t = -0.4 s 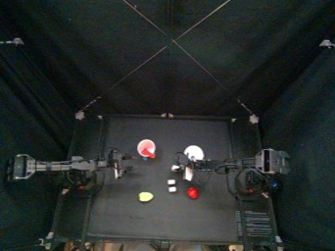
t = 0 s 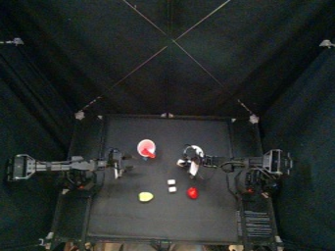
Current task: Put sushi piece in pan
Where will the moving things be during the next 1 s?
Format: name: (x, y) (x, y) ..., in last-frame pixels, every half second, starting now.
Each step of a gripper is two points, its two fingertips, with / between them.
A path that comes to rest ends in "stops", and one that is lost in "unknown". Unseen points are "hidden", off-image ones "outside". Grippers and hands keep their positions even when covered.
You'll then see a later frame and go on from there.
white sushi piece: (181, 163) (193, 156) (193, 156)
right gripper: (181, 160)/(178, 165) (191, 152)/(189, 157) (190, 152)/(188, 157)

